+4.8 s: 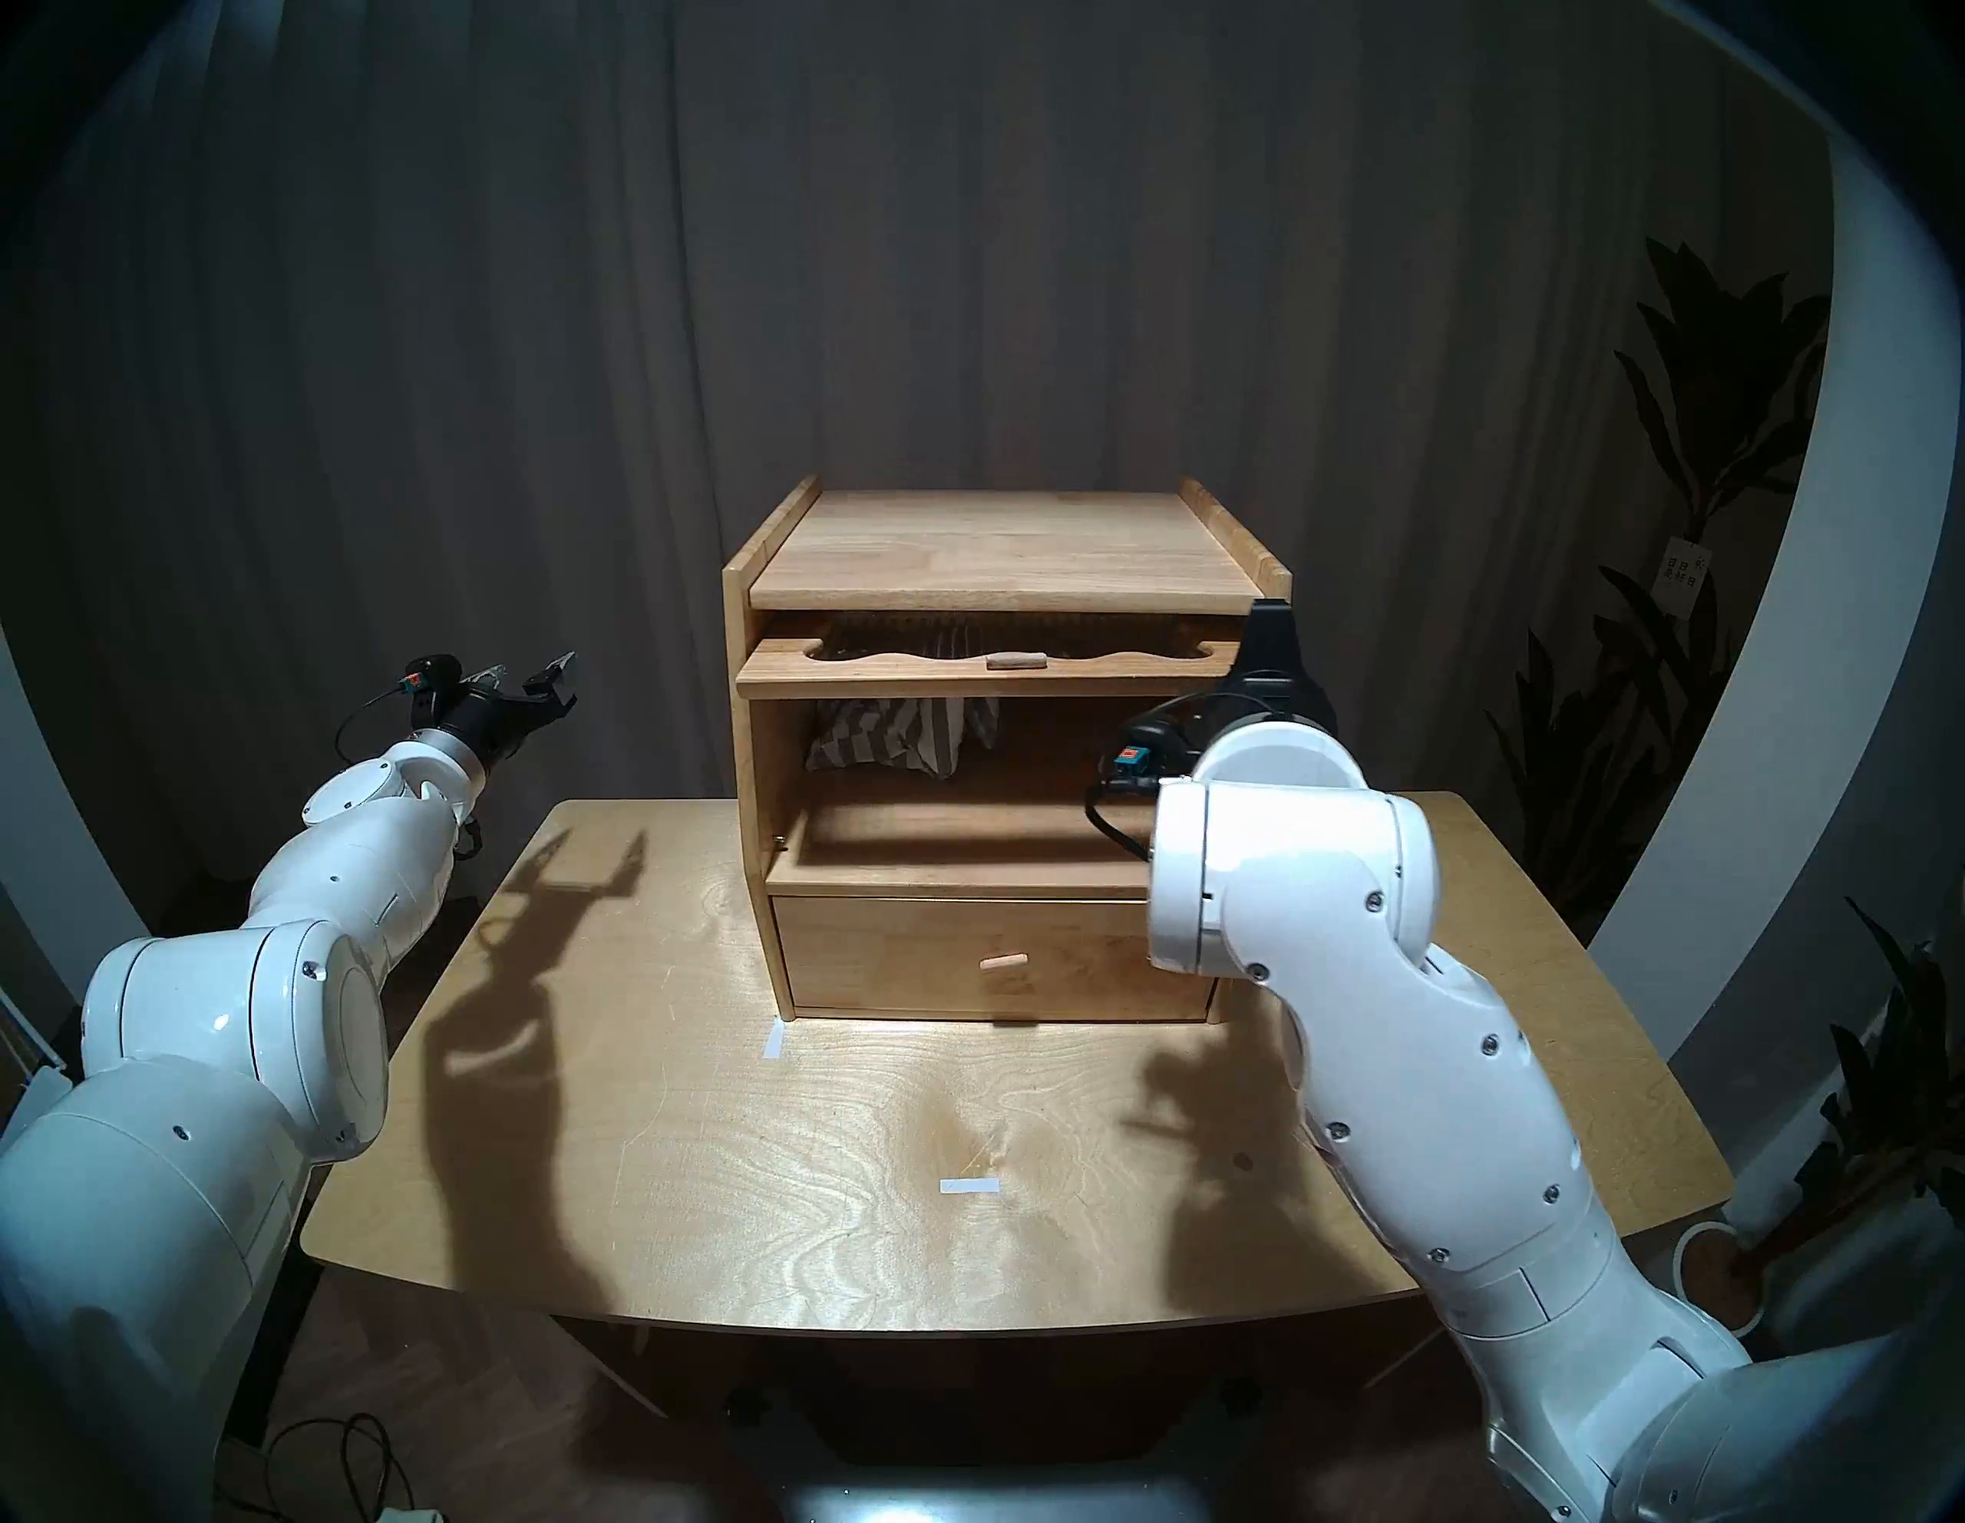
robot's right gripper: [1266, 673]/[1264, 685] [1302, 758]/[1302, 761] [1118, 713]/[1118, 828] [1144, 600]/[1147, 717] [1167, 618]/[1170, 718] [1102, 626]/[1103, 646] [1067, 632]/[1066, 647] [1067, 652]/[1065, 664] [1060, 660]/[1058, 672] [1046, 678]/[1043, 689] [1043, 700]/[1039, 712]

